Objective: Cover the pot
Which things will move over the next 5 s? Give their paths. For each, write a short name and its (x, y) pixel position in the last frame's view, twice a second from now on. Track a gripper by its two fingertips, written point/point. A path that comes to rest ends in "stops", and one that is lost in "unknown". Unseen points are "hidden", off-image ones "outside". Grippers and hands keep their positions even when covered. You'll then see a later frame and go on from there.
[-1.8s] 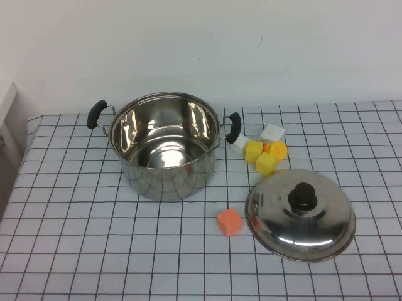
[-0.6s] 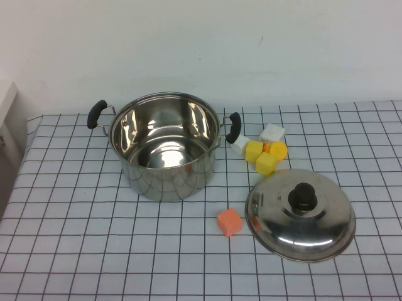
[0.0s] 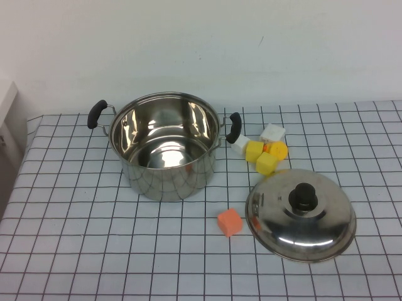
steel pot lid with black knob: (300, 214) (300, 214) (300, 214) (300, 214) (300, 214) (310, 195) (320, 175) (280, 149) (205, 119) (163, 105) (165, 113)
robot's right gripper: outside outside (394, 145)/outside (325, 188)/(350, 185) (291, 181)/(313, 175) (288, 192)/(309, 186) (298, 180)/(314, 176) (293, 72)/(313, 64) (171, 47)/(187, 37) (147, 85)/(160, 77) (150, 88)/(164, 80)

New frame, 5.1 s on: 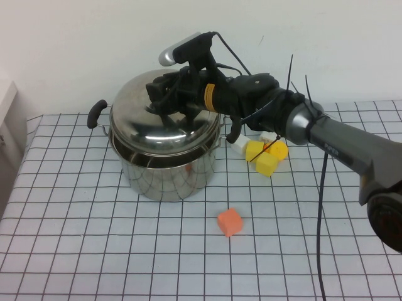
steel pot lid with black knob: (165, 113) (167, 124) (167, 124) (165, 122) (164, 126) stops
robot's right gripper: (150, 88)/(164, 80) (150, 92)/(164, 84) (153, 102)/(166, 95) (150, 93)/(164, 86) (149, 105)/(162, 97) (142, 105)/(162, 94) (147, 17)/(149, 15) outside (259, 7)/(260, 7) outside outside

